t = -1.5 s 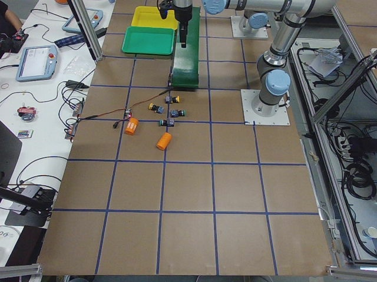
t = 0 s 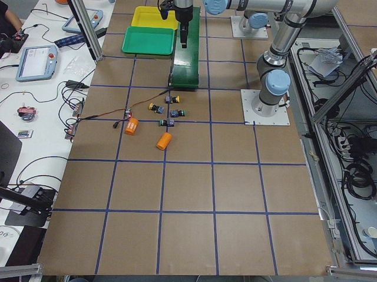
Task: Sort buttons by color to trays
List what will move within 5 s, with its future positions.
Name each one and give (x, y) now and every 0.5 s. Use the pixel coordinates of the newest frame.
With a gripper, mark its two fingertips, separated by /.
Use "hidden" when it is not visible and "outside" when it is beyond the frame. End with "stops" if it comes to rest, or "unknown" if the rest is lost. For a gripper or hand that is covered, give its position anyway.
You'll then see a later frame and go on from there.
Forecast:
robot's left gripper: (185, 49)/(186, 37) (185, 48)/(186, 37) (185, 49)/(186, 37) (184, 49)/(185, 37) (184, 51)/(185, 39) (178, 73)/(179, 59) (172, 104)/(175, 90) (166, 122)/(172, 109) (161, 138)/(170, 125) (160, 142)/(169, 129) (160, 144)/(169, 131)

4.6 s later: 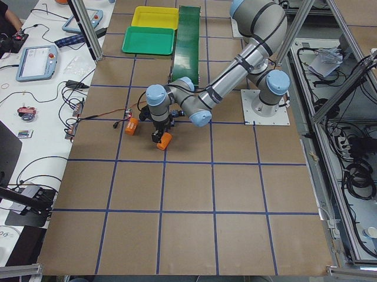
plain orange cylinder: (164, 141) (164, 141) (164, 141) (164, 141) (164, 141) (164, 141) (163, 138) (163, 126) (165, 99) (172, 85) (182, 77)
robot's left gripper: (160, 142)/(169, 129) (160, 144)/(169, 131) (159, 145)/(167, 132) (158, 145)/(166, 132) (159, 145)/(167, 132) (159, 146)/(167, 133) (160, 146)/(167, 134) (157, 135)/(163, 123) (161, 99)/(164, 87) (174, 81)/(176, 70) (181, 80)/(182, 69)

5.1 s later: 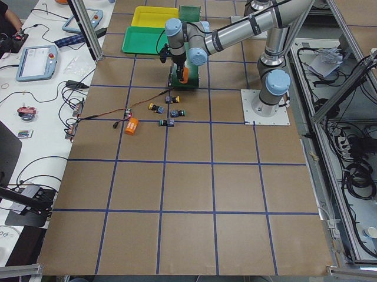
plain orange cylinder: (184, 75) (184, 75) (184, 75) hidden hidden hidden hidden (186, 63) (186, 62) (186, 60) (186, 58)
robot's left gripper: (182, 80)/(183, 70) (182, 81)/(183, 70) (182, 80)/(184, 69) (183, 78)/(184, 66) (173, 74)/(175, 62) (158, 94)/(161, 80) (142, 109)/(147, 96) (130, 123)/(136, 110) (128, 127)/(135, 114) (129, 130)/(135, 117) (128, 131)/(134, 118)

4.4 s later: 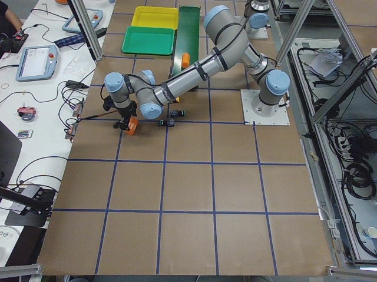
plain orange cylinder: (186, 60) (186, 58) (186, 56) hidden hidden hidden hidden hidden hidden hidden (187, 39)
orange cylinder with white print: (131, 126) (131, 126) (132, 126) (137, 114) (143, 103) (148, 92) (162, 84) (175, 77) (177, 76) (179, 75) (181, 73)
robot's left gripper: (129, 129)/(135, 116) (128, 131)/(134, 118) (127, 131)/(134, 118) (128, 132)/(134, 119) (131, 125)/(137, 113) (145, 100)/(148, 86) (165, 83)/(166, 71) (175, 82)/(176, 70) (179, 80)/(180, 68) (179, 79)/(181, 68) (181, 77)/(183, 65)

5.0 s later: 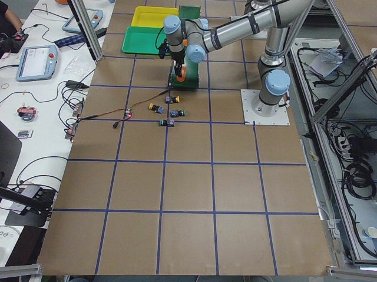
plain orange cylinder: (187, 39) hidden hidden (187, 33) (187, 31) (187, 29) (188, 28) hidden hidden hidden hidden
orange cylinder with white print: (181, 73) (182, 71) (182, 69) hidden hidden (183, 62) (183, 60) (183, 57) (184, 55) (184, 53) (184, 51)
green push button: (167, 123) (167, 123) (167, 123) (167, 123) (167, 123) (167, 123) (167, 120) (171, 107) (178, 88) (184, 73) (183, 76)
robot's left gripper: (181, 77)/(183, 65) (177, 74)/(179, 62) (166, 87)/(167, 74) (161, 113)/(162, 99) (161, 124)/(162, 110) (163, 128)/(164, 114) (166, 126)/(167, 120) (164, 111)/(165, 105) (173, 81)/(173, 76) (182, 76)/(183, 71) (179, 78)/(179, 73)

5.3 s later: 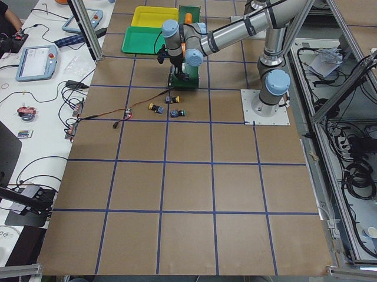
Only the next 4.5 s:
plain orange cylinder: (188, 19) (188, 18) (188, 16) (188, 14) (188, 13) (189, 11) (189, 10) (189, 8) (189, 6) (189, 5)
orange cylinder with white print: (184, 50) (184, 48) (184, 46) (184, 44) (184, 42) (184, 40) (185, 38) hidden hidden hidden
green push button: (183, 77) (183, 75) (184, 73) hidden hidden (184, 65) (184, 63) (185, 61) (185, 59) (185, 57)
yellow push button: (156, 108) (156, 108) (156, 108) (156, 108) (156, 108) (156, 108) (156, 108) (163, 98) (170, 86) (177, 75)
robot's left gripper: (180, 79)/(181, 74) (180, 79)/(181, 68) (168, 82)/(170, 70) (158, 102)/(162, 90) (155, 113)/(160, 101) (156, 116)/(161, 104) (158, 116)/(162, 106) (158, 112)/(160, 106) (166, 95)/(166, 89) (183, 78)/(182, 72)

